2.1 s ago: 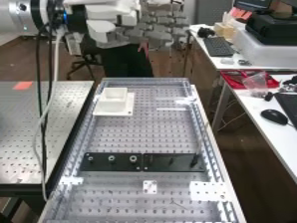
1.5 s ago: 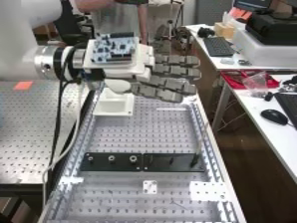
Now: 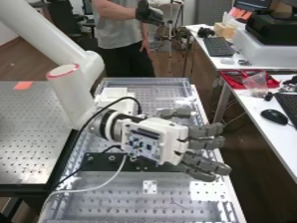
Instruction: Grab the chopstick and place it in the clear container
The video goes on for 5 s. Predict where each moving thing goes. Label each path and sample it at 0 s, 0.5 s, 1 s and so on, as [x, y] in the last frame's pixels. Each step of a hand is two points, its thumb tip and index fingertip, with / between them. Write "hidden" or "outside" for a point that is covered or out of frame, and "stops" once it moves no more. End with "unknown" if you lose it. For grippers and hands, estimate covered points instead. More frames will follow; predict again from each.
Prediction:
five-fingered robot hand: [196, 113]/[223, 126] [199, 118]/[220, 127] [203, 121]/[218, 126] [204, 120]/[215, 124] [203, 121]/[213, 124] [203, 122]/[211, 125] [204, 122]/[214, 125] [204, 122]/[216, 125] [205, 122]/[214, 125] [204, 123]/[209, 126] [204, 124]/[208, 125]

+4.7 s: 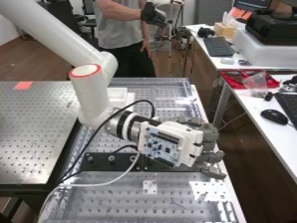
five-fingered robot hand: [204, 124]/[207, 126] [204, 124]/[208, 125] [203, 125]/[214, 127] [203, 126]/[213, 126] [202, 125]/[213, 127] [203, 125]/[214, 127] [203, 125]/[214, 127] [204, 125]/[214, 128] [202, 127]/[207, 128] [202, 127]/[209, 128] [203, 127]/[213, 127]

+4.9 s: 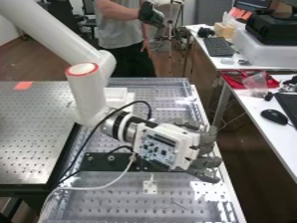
thin wooden chopstick: [200, 141] [200, 141] [199, 140] [199, 140] hidden hidden [190, 84] [178, 81] [172, 80] [166, 80] [168, 84]
five-fingered robot hand: [203, 127]/[213, 127] [203, 126]/[211, 127] [203, 125]/[209, 126] [204, 121]/[209, 123] [210, 104]/[217, 107] [208, 75]/[216, 77] [195, 52]/[202, 52] [184, 51]/[191, 50] [178, 57]/[184, 56] [173, 64]/[179, 62] [175, 71]/[180, 70]
human hand, in black glove on the left: [160, 25]/[164, 27] [161, 23]/[165, 26] [162, 21]/[166, 24] [163, 18]/[167, 21] [164, 11]/[167, 14] outside outside outside outside outside outside

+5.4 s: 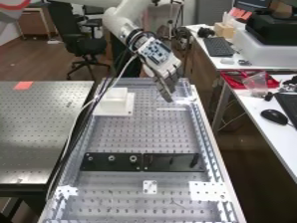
thin wooden chopstick: [168, 88] [168, 92] [169, 95] [169, 102] [170, 106] stops
five-fingered robot hand: [176, 77]/[180, 77] [178, 81]/[183, 81] [179, 83]/[185, 83] [182, 84]/[190, 86] [181, 76]/[194, 82] [177, 63]/[195, 70] [170, 46]/[191, 51] [175, 36]/[197, 39] [187, 33]/[211, 33] [194, 44]/[222, 52] [204, 45]/[231, 53]
human hand, bare on the right: outside outside outside outside outside outside outside outside [201, 37]/[207, 39] [206, 45]/[214, 46] [206, 44]/[214, 45]

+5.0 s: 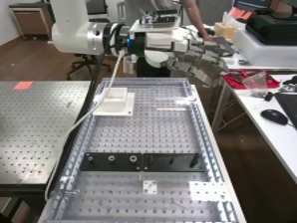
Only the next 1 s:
five-fingered robot hand: [204, 45]/[231, 53] [197, 45]/[225, 53] [196, 45]/[223, 54]

